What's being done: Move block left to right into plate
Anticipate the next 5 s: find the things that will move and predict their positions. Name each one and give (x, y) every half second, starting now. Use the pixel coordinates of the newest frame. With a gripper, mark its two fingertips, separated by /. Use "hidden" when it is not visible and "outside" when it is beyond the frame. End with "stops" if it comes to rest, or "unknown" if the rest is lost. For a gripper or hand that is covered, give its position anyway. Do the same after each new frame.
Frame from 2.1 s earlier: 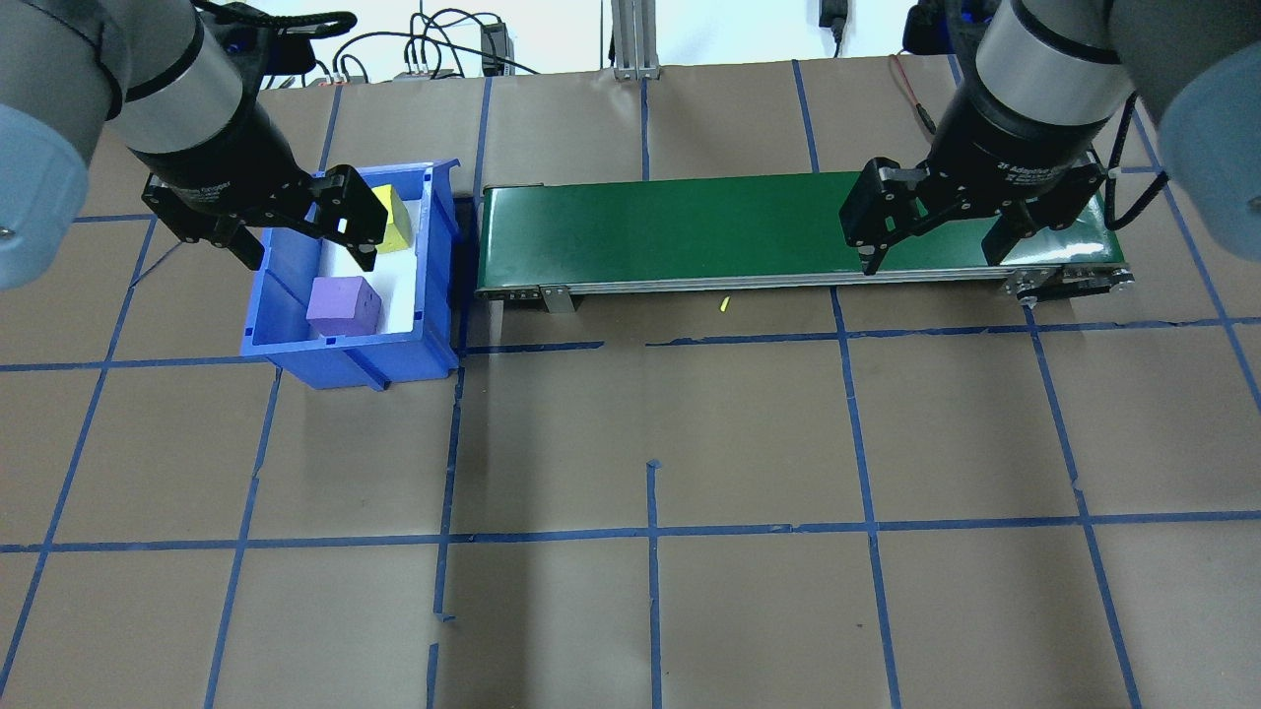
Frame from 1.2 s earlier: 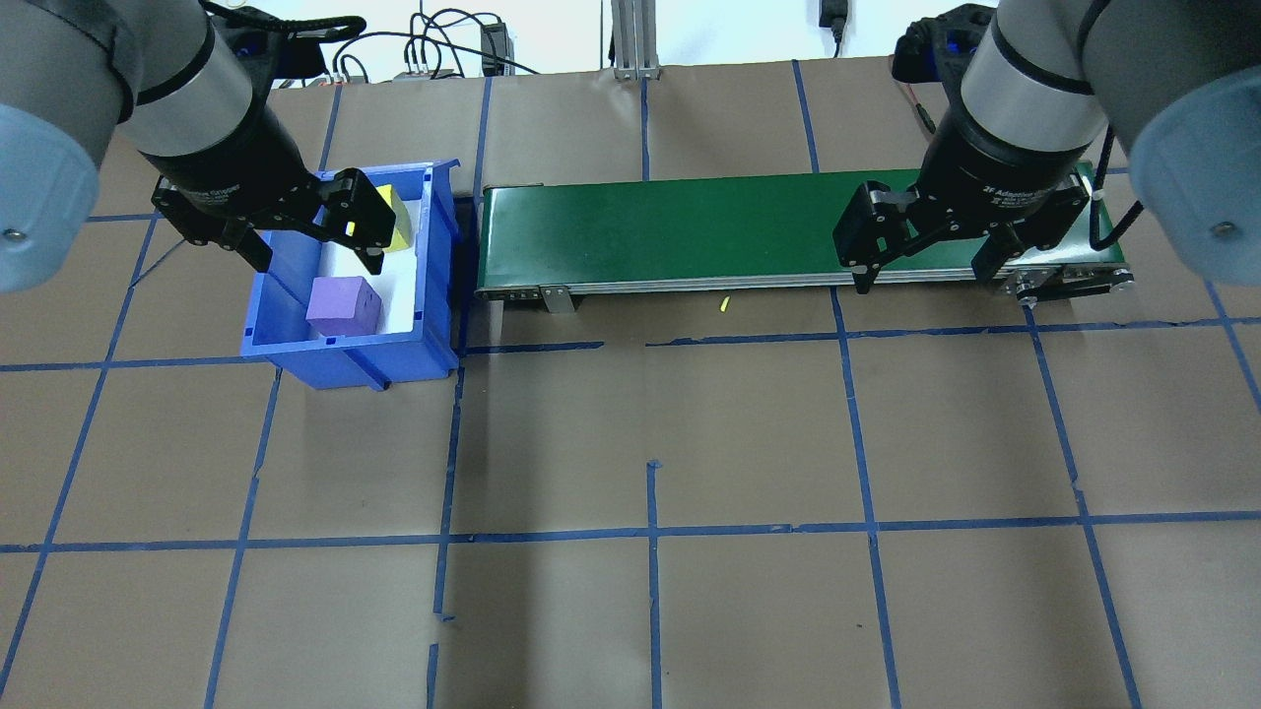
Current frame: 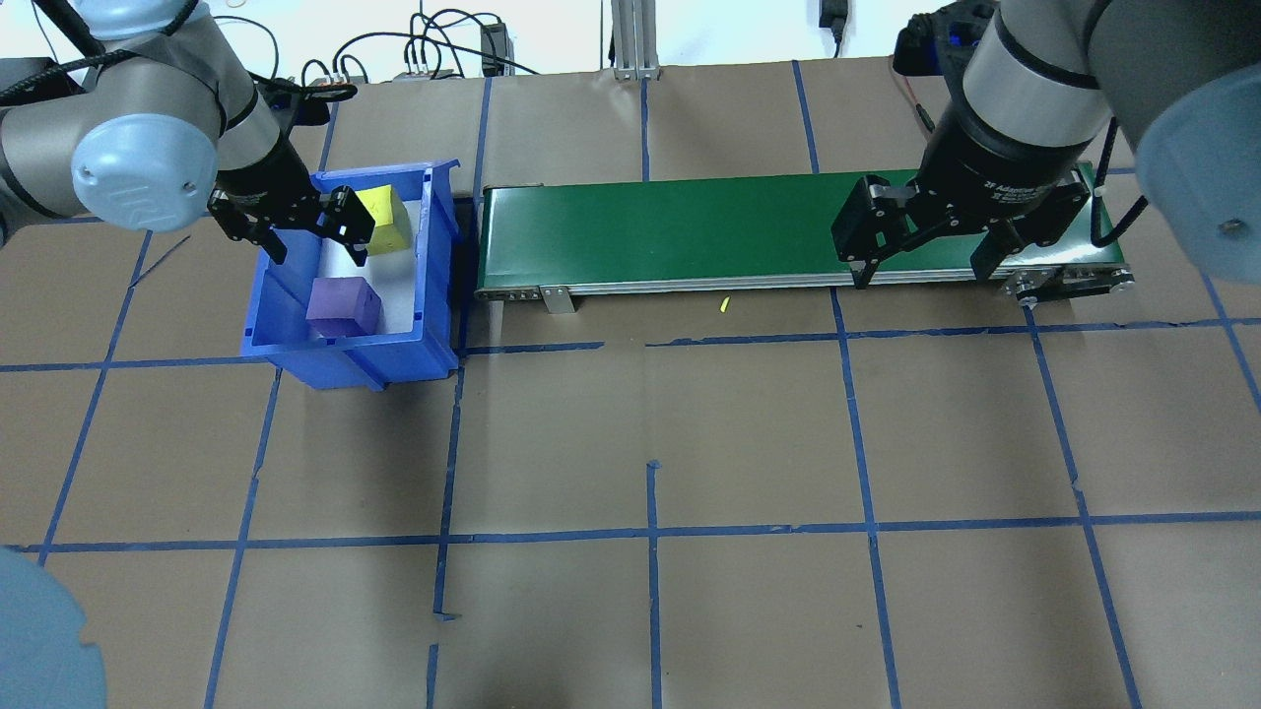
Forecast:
purple block: (343, 307) (343, 307) (345, 307) (350, 300) (353, 270) (397, 209) (492, 198) (515, 212) (537, 214) (560, 212) (585, 211)
robot's left gripper: (286, 257)/(362, 259) (305, 283)/(375, 285) (330, 296)/(371, 298) (348, 308)/(361, 308) (343, 264)/(357, 263) (386, 190)/(401, 188) (476, 195)/(511, 188) (479, 207)/(548, 195) (444, 191)/(518, 180) (334, 193)/(414, 185) (254, 188)/(341, 185)
robot's right gripper: (861, 278)/(973, 271) (861, 278)/(972, 271) (865, 273)/(977, 265) (866, 274)/(978, 266) (866, 276)/(978, 268) (866, 276)/(978, 268) (866, 276)/(978, 268) (888, 287)/(998, 264) (904, 291)/(1000, 263) (883, 285)/(987, 256) (840, 216)/(928, 195)

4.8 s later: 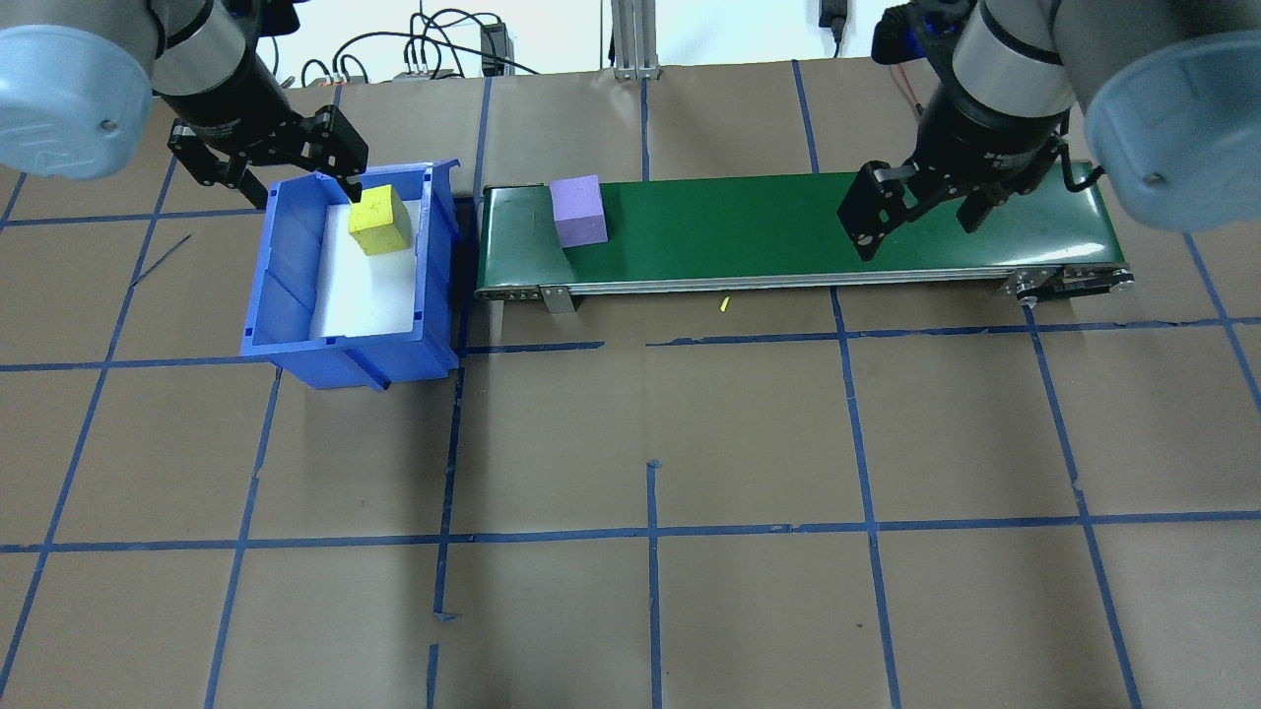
purple block: (577, 211) (600, 211) (629, 210) (659, 209) (684, 207) (710, 207) (737, 205) (764, 205) (792, 207) (830, 200) (917, 156)
yellow block: (378, 219) (378, 219) (378, 219) (378, 219) (378, 219) (375, 219) (358, 192) (361, 169) (471, 197) (500, 210) (508, 219)
robot's left gripper: (263, 200)/(351, 195) (275, 166)/(353, 165) (311, 170)/(382, 166) (344, 181)/(407, 173) (343, 199)/(404, 192) (375, 213)/(386, 211) (348, 179)/(360, 178) (363, 156)/(377, 155) (470, 183)/(484, 184) (503, 201)/(516, 201) (505, 207)/(524, 207)
robot's right gripper: (859, 244)/(954, 219) (812, 180)/(890, 169) (788, 183)/(858, 183) (766, 201)/(833, 214) (763, 206)/(829, 226) (761, 208)/(826, 228) (762, 187)/(828, 205) (763, 192)/(829, 210) (764, 200)/(828, 217) (811, 230)/(843, 230) (898, 185)/(939, 170)

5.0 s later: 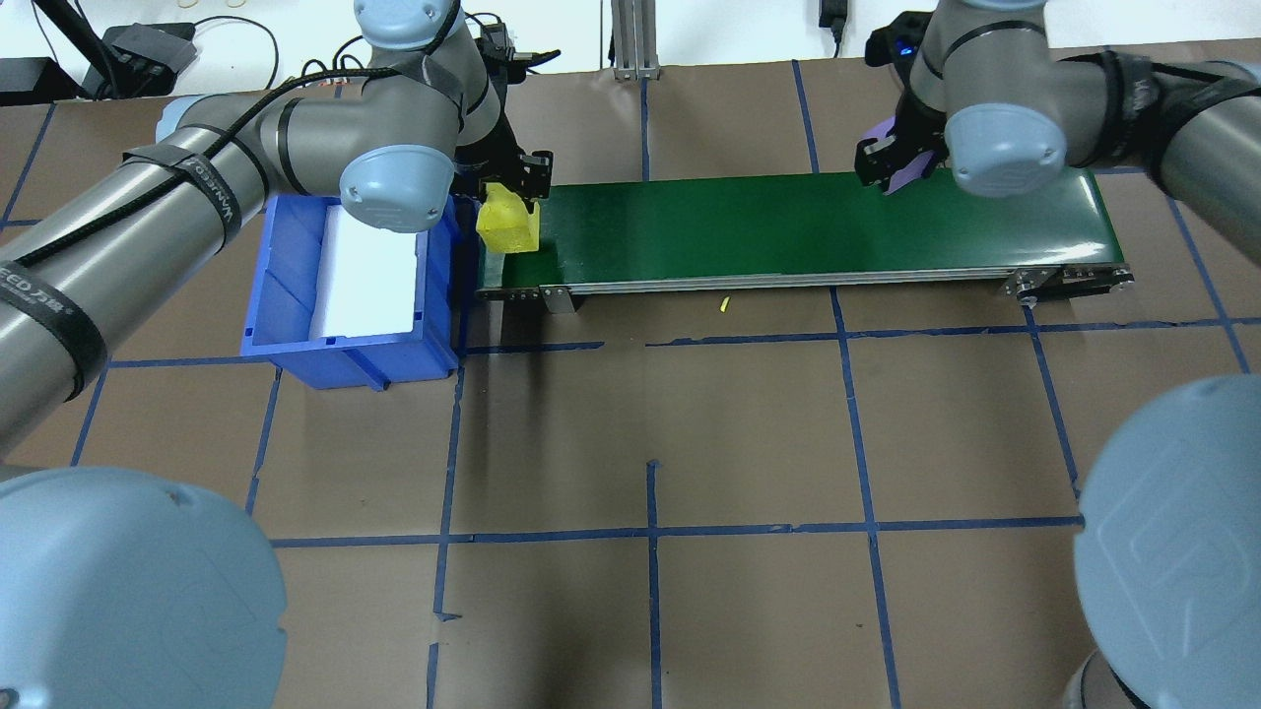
purple block: (898, 156) (1086, 158) hidden hidden hidden hidden hidden hidden hidden hidden hidden
yellow block: (508, 219) (512, 225) (535, 220) (555, 216) (583, 215) (609, 215) (628, 213) (657, 213) (687, 211) (713, 211) (741, 209)
robot's left gripper: (506, 207)/(523, 207) (480, 211)/(544, 212) (469, 188)/(541, 189) (382, 166)/(467, 164) (270, 216)/(372, 211) (254, 236)/(359, 233) stops
robot's right gripper: (885, 187)/(923, 175) (1132, 222)/(1179, 201) outside outside outside outside (1071, 235)/(1139, 206) (929, 193)/(1000, 182) (877, 189)/(947, 185) (875, 185)/(946, 185) (865, 183)/(936, 187)

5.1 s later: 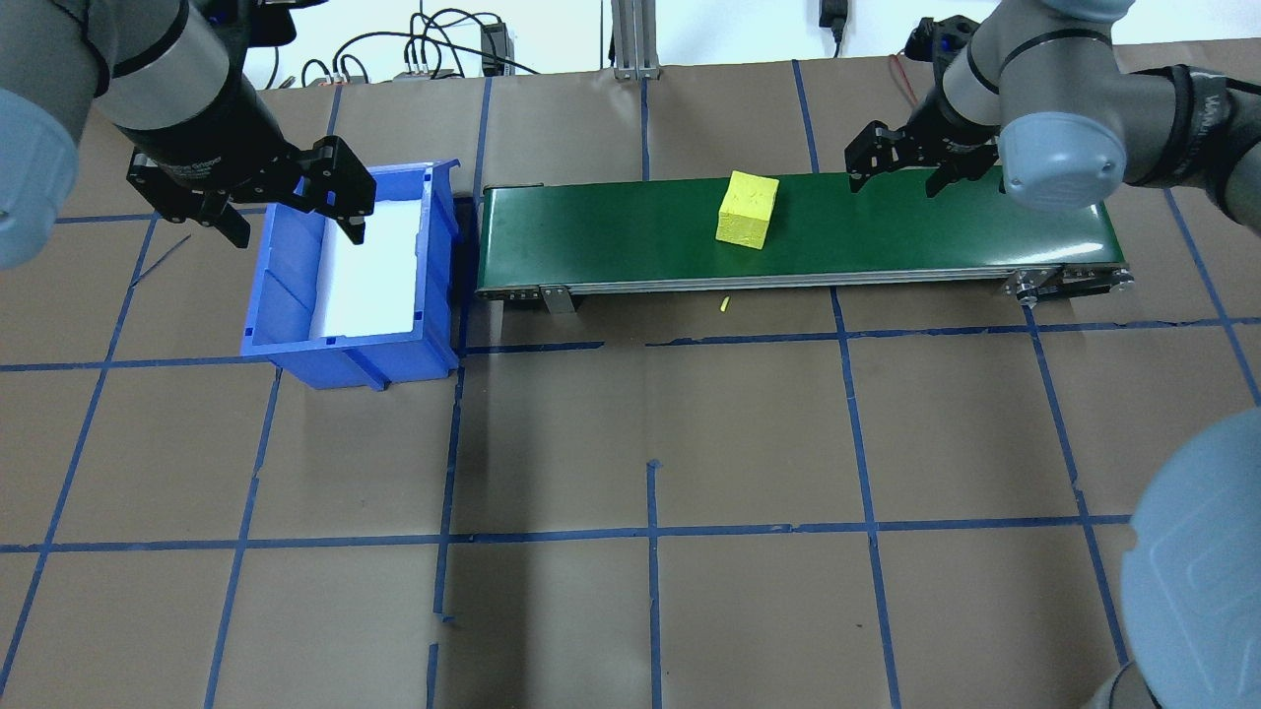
yellow block: (747, 209) (772, 209) (794, 209) (825, 211) (898, 197) (1073, 221) hidden hidden hidden hidden hidden
robot's right gripper: (856, 185)/(927, 190) (820, 192)/(891, 202) (805, 197)/(876, 208) (797, 205)/(852, 213) (878, 204)/(896, 200) (1055, 215)/(1081, 203) outside outside outside outside outside

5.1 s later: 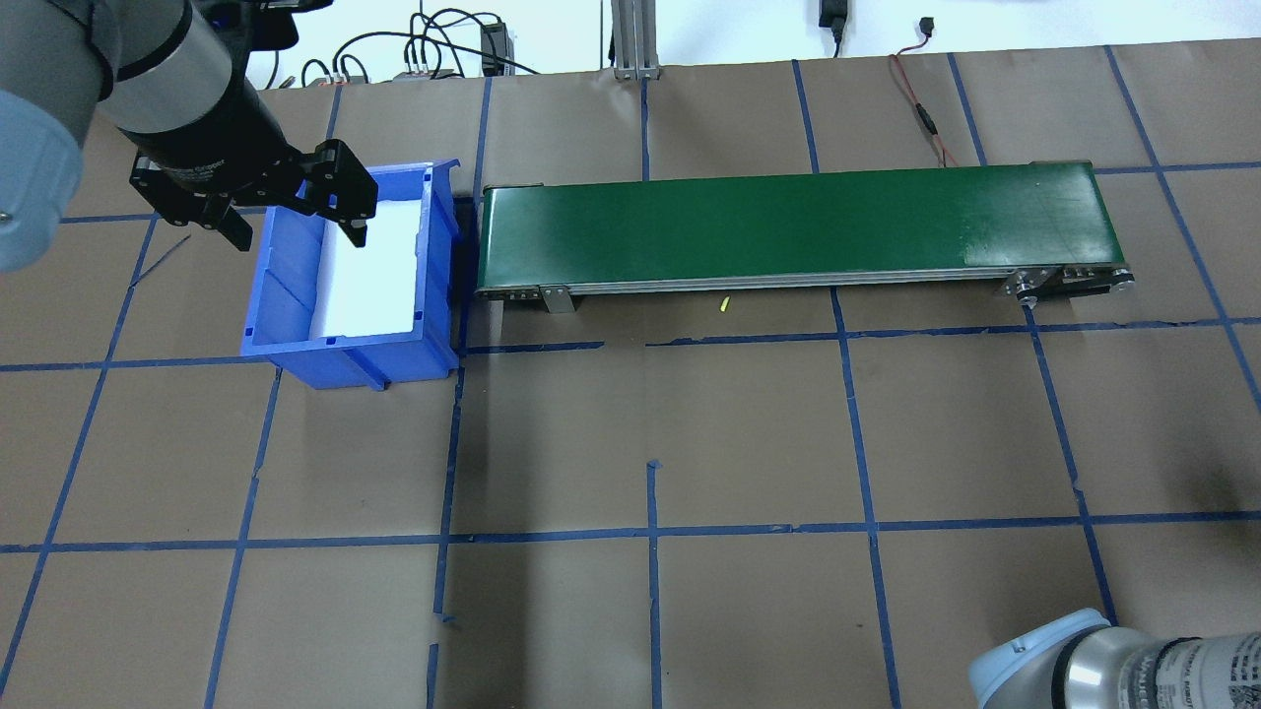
robot's right gripper: outside outside (1063, 254)/(1143, 228) (925, 180)/(1019, 153) (873, 191)/(966, 160) (870, 222)/(962, 195) (869, 234)/(970, 229) (869, 233)/(970, 232) stops

